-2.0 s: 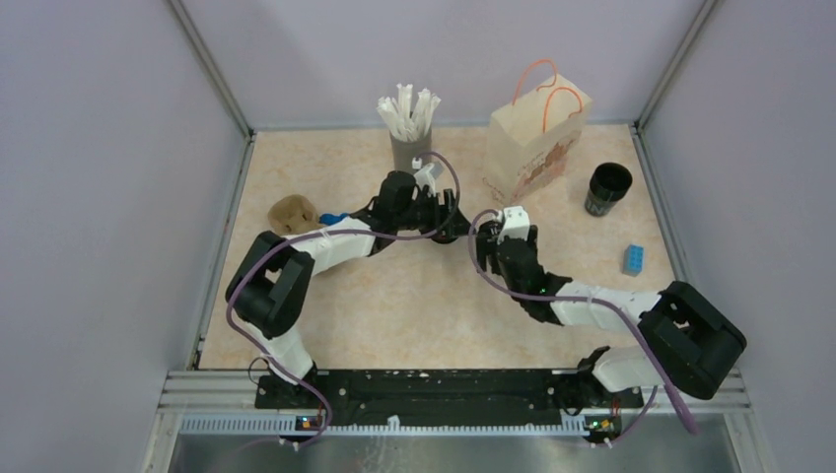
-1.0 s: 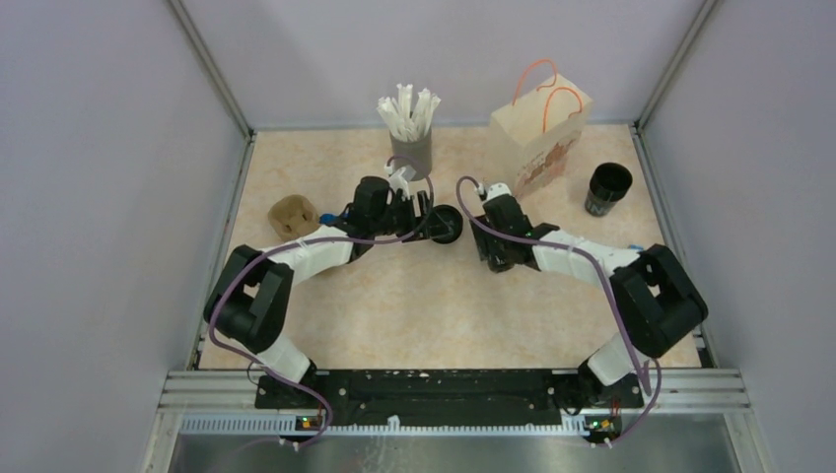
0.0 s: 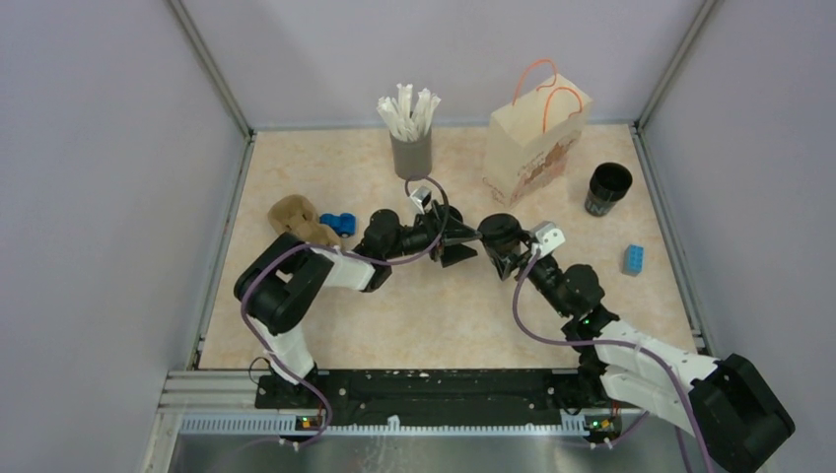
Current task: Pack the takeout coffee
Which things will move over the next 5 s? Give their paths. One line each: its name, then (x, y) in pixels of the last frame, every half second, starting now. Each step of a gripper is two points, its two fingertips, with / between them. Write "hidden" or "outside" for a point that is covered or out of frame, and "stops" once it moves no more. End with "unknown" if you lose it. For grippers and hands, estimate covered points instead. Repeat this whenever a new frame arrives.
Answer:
black lidded coffee cup: (500, 242) (498, 246) (500, 247) (504, 248) (500, 248) (488, 244) (478, 242) (478, 242) (478, 242) (489, 237) (511, 230)
robot's left gripper: (476, 250)/(480, 233) (478, 246)/(480, 233) (481, 245)/(481, 239) (484, 245)/(485, 243) (494, 244)/(495, 242) (492, 251)/(494, 249) (488, 252)/(491, 250) (462, 238)/(469, 237) (455, 253)/(463, 252) (457, 259)/(464, 258) (448, 247)/(464, 246)
robot's right gripper: (491, 243)/(512, 229) (490, 249)/(510, 233) (490, 251)/(511, 235) (492, 256)/(517, 239) (501, 258)/(526, 246) (498, 263)/(526, 254) (500, 257)/(529, 249) (486, 230)/(509, 221) (486, 236)/(495, 231) (492, 238)/(497, 235) (520, 227)/(527, 224)

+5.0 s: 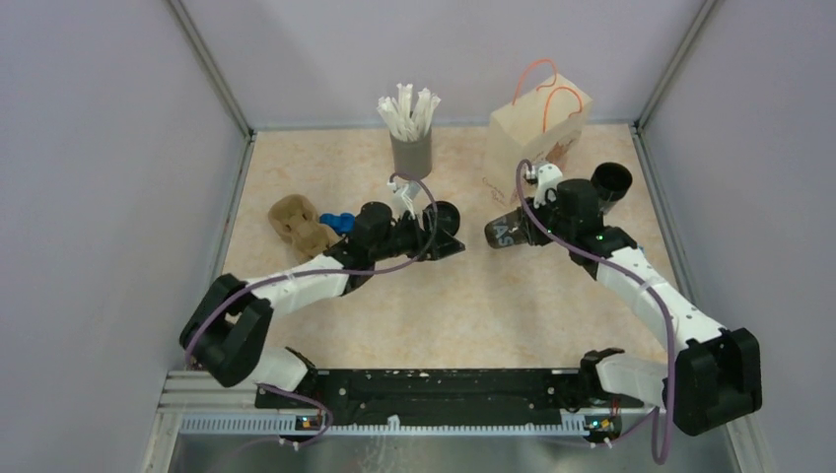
black lidded coffee cup: (511, 230) (545, 238) (577, 243) (599, 252) (608, 253) (608, 255) (606, 256) (590, 253) (524, 242) (511, 244) (514, 244)
robot's left gripper: (448, 246)/(464, 246) (395, 245)/(420, 255) (357, 251)/(389, 265) (359, 257)/(391, 271) (357, 256)/(390, 271) (355, 255)/(387, 271) (355, 255)/(387, 271) (349, 253)/(383, 267) (388, 258)/(416, 271) (412, 245)/(439, 256) (408, 242)/(436, 254)
robot's right gripper: (521, 226)/(527, 224) (561, 228)/(569, 224) (567, 245)/(578, 240) (563, 228)/(584, 225) (586, 222)/(604, 231) (601, 224)/(615, 236) (599, 234)/(612, 244) (593, 233)/(597, 237) (538, 232)/(542, 235) (525, 238)/(529, 241) (531, 239)/(537, 246)

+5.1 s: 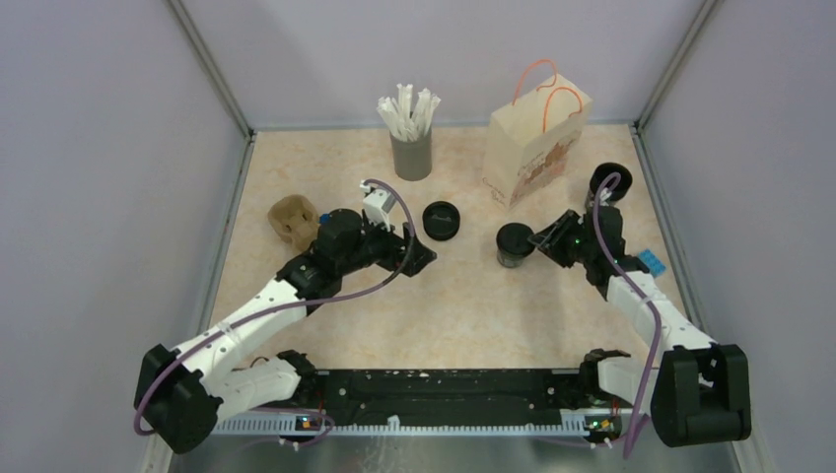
paper bag with orange handles: (534, 138) (534, 138) (534, 138) (534, 138) (530, 142) (532, 139) (535, 120) (537, 105) (485, 190) (434, 274) (425, 264)
robot's left gripper: (407, 241)/(435, 254) (389, 234)/(420, 251) (361, 256)/(394, 274) (360, 256)/(392, 275) (360, 256)/(393, 276) (360, 256)/(392, 276) (359, 255)/(391, 275) (337, 242)/(375, 254) (303, 210)/(346, 219) (315, 225)/(357, 226) (306, 213)/(349, 208)
robot's right gripper: (532, 238)/(539, 245) (547, 213)/(558, 221) (550, 130)/(564, 147) (529, 129)/(544, 143) (541, 114)/(552, 123) (543, 132)/(547, 135) (555, 108)/(555, 108) (570, 108)/(570, 108) (507, 198)/(507, 198) (466, 248)/(466, 248) (455, 240)/(455, 240)

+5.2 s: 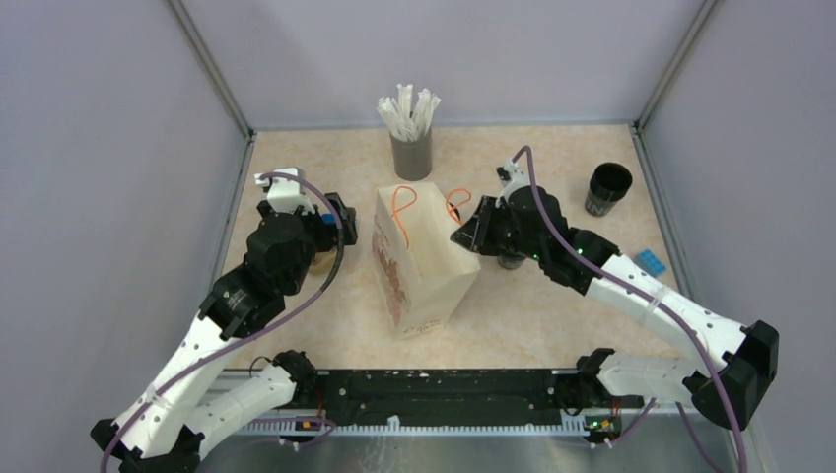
brown pulp cup carrier: (303, 227) (303, 227) (303, 227) (303, 227) (305, 229) (307, 231) (307, 231) (307, 229) (306, 228) (303, 220) (315, 190)
robot's left gripper: (309, 212)/(352, 208) (314, 218)/(356, 214) (314, 226)/(355, 223) (304, 202)/(342, 191) (292, 229)/(314, 215) (296, 234)/(313, 224) (293, 230)/(309, 222) (296, 227)/(310, 221) (301, 230)/(312, 224) (296, 220)/(308, 214) (295, 164)/(307, 157)
robot's right gripper: (452, 236)/(456, 236) (455, 225)/(470, 225) (461, 231)/(478, 226) (484, 253)/(516, 239) (508, 245)/(540, 235) (499, 247)/(532, 236) (498, 242)/(533, 229) (497, 240)/(532, 227) (496, 239)/(531, 226) (496, 240)/(531, 227) (485, 241)/(516, 228)

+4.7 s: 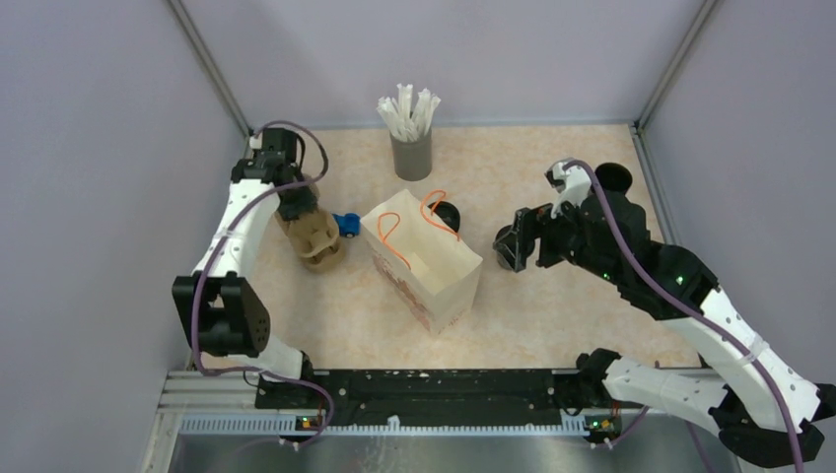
paper bag with orange handles: (422, 260) (422, 260) (422, 260) (423, 260) (430, 260) (436, 258) (439, 260) stops
brown pulp cup carrier: (302, 217) (321, 177) (341, 136) (383, 159) (431, 192) (437, 207) (433, 218) (435, 225) (439, 231) (441, 239) (440, 243)
robot's left gripper: (298, 215)/(310, 209) (304, 162)/(315, 155) (331, 138)/(336, 130) (360, 155)/(364, 145) (423, 191)/(430, 182) (430, 206)/(438, 198) (424, 217)/(432, 208) (420, 221)/(430, 213) (427, 229)/(439, 223) (432, 238)/(445, 232) (430, 241)/(443, 235)
robot's right gripper: (495, 242)/(529, 229) (469, 238)/(498, 223) (442, 234)/(464, 216) (433, 234)/(455, 216) (441, 212)/(441, 212) (446, 210)/(446, 210) (449, 211)/(449, 211) (453, 220)/(453, 220) (455, 222)/(455, 222) stops

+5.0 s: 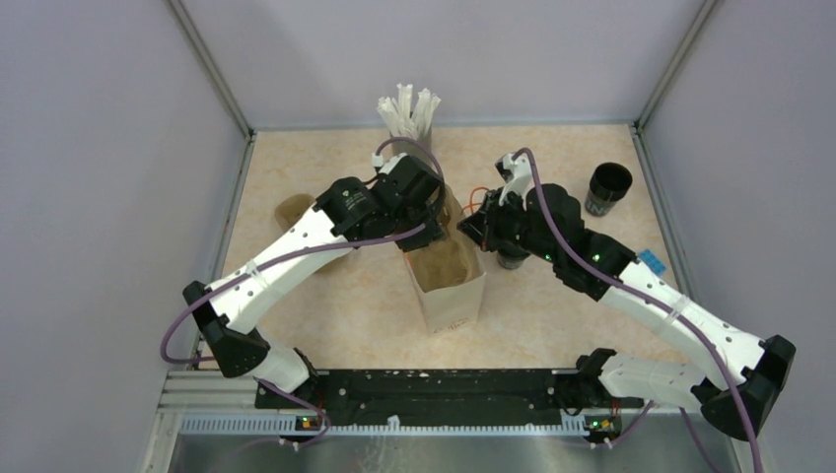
brown pulp cup carrier: (440, 243) (441, 249) (442, 253) (443, 258) (447, 263) (446, 267) (444, 267) (447, 267) (433, 270) stops
robot's left gripper: (430, 241)/(443, 236) (437, 251)/(450, 245) (434, 257)/(447, 251) (436, 262)/(449, 256) (439, 255)/(452, 250) (444, 264)/(458, 259) (438, 263)/(451, 259) (439, 264)/(456, 257) (439, 256)/(463, 247) (434, 204)/(469, 200) (373, 160)/(408, 162)
robot's right gripper: (459, 224)/(459, 224) (461, 224)/(461, 224) (464, 226)/(464, 226) (465, 227)/(468, 225) (472, 223)/(472, 223) (471, 223)/(471, 223) (467, 223)/(467, 223) (466, 226)/(467, 226) (466, 229)/(467, 229) (462, 233)/(467, 230) (448, 243)/(467, 233)

